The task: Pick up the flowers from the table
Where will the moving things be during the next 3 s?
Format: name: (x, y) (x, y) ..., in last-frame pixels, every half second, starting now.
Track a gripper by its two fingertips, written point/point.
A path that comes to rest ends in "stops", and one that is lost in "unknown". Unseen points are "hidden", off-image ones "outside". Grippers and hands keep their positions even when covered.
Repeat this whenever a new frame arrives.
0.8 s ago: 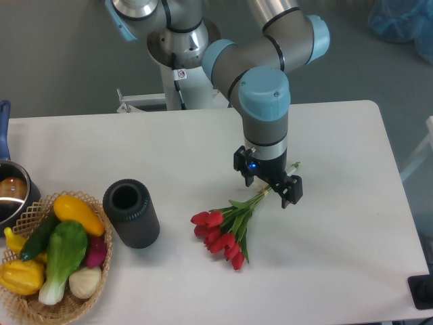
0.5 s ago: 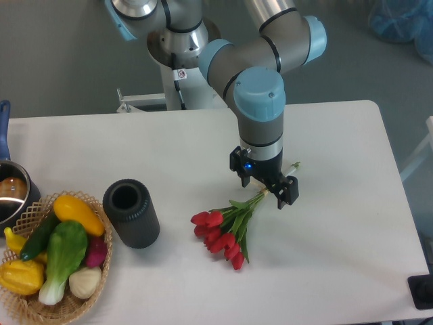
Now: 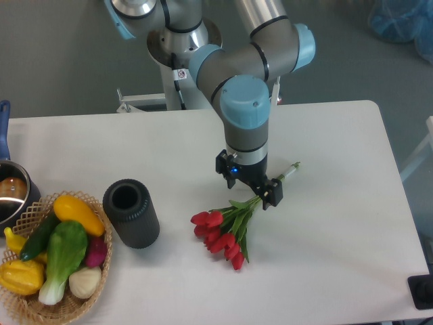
bunch of red tulips: (239, 219) (239, 219) (238, 218) (238, 218) (237, 218) (243, 216) (248, 215)
robot gripper: (230, 188)/(265, 209) (223, 187)/(256, 208) (224, 196)/(250, 212) (226, 206)/(244, 217) (227, 215)/(237, 221) (235, 214)/(244, 220) (240, 213)/(250, 218)

